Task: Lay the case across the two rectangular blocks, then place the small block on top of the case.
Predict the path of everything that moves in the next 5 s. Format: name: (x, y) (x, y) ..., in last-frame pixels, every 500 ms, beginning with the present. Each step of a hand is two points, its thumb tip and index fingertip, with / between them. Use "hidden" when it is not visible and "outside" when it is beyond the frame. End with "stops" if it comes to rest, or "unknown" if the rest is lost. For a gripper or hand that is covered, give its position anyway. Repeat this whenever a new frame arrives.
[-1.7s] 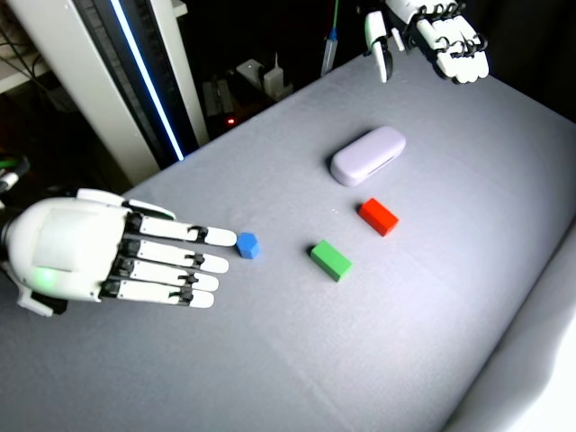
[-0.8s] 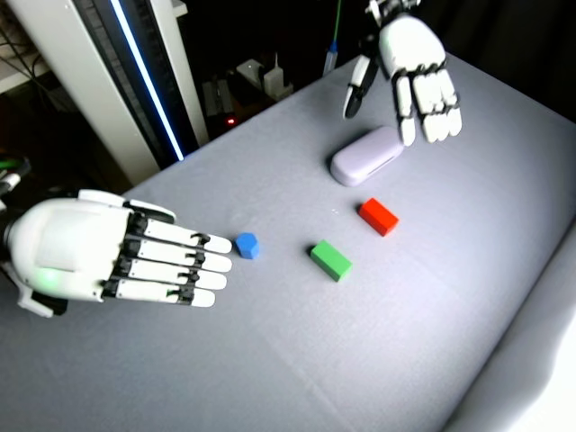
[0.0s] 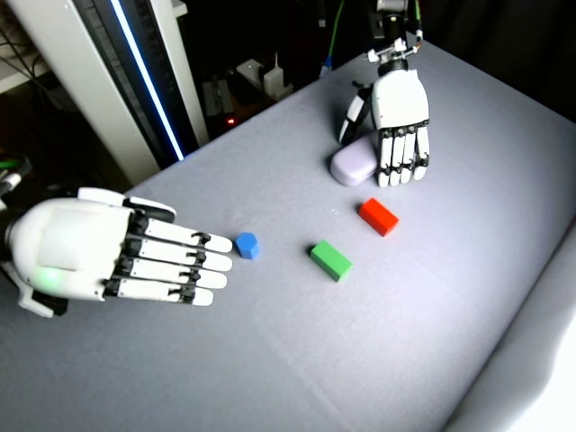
lavender glasses case: (368, 156) (373, 165) (379, 174) (373, 191) (359, 215) (355, 223) (357, 224) (358, 225) (360, 227) stops
right robot hand: (343, 143)/(383, 186) (352, 152)/(390, 196) (360, 162)/(396, 205) (355, 178)/(390, 223) (342, 200)/(375, 247) (336, 209)/(368, 256) (337, 210)/(369, 256) (340, 210)/(371, 258) (342, 210)/(372, 262) (344, 210)/(379, 265) (351, 182)/(407, 229)

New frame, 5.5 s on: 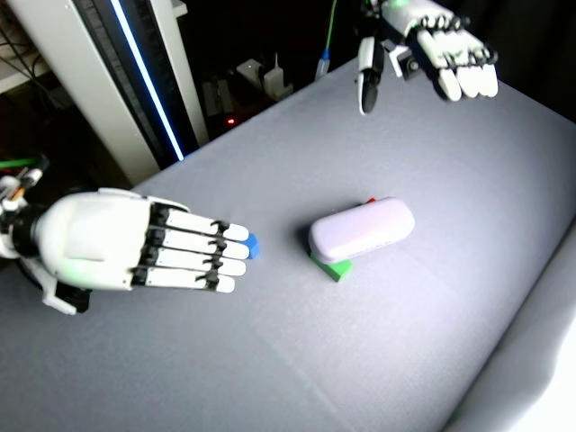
left robot hand: (190, 212)/(248, 234) (205, 224)/(257, 239) (219, 235)/(265, 244) (229, 240)/(265, 247) (234, 241)/(260, 246) (244, 238)/(268, 242) (257, 234)/(284, 237) (279, 229)/(308, 232) (259, 234)/(287, 238) (242, 239)/(269, 243) (234, 240)/(263, 246)
right robot hand: (364, 113)/(455, 99) (364, 107)/(452, 90) (364, 101)/(449, 81) (364, 100)/(446, 79) (363, 101)/(446, 82) (362, 101)/(445, 84) (361, 102)/(444, 86) (362, 103)/(445, 87) (360, 103)/(443, 89) stops

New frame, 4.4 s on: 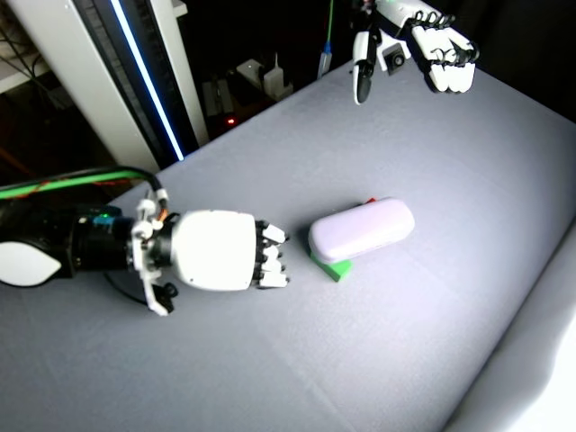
left robot hand: (243, 239)/(270, 243) (236, 240)/(264, 245) (229, 240)/(259, 247) (222, 238)/(263, 246) (225, 233)/(270, 238) (232, 235)/(267, 237) (236, 241)/(260, 241) (237, 242)/(258, 240) (246, 237)/(269, 236) (283, 222)/(308, 222) (324, 211)/(349, 211)

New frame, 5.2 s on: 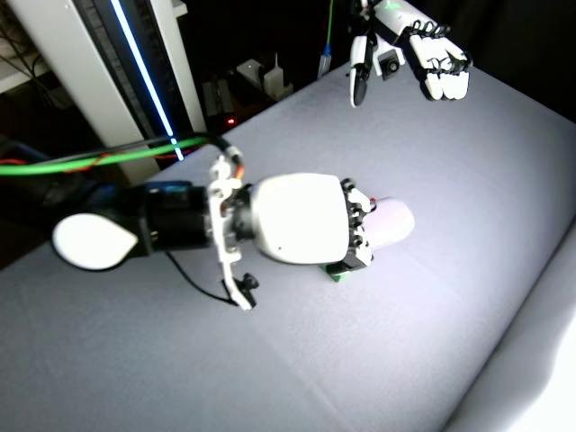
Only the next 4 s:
left robot hand: (332, 214)/(356, 214) (334, 220)/(358, 219) (336, 224)/(359, 222) (336, 225)/(362, 224) (334, 226)/(369, 225) (333, 225)/(379, 223) (331, 225)/(386, 222) (323, 237)/(383, 241) (317, 252)/(383, 263)

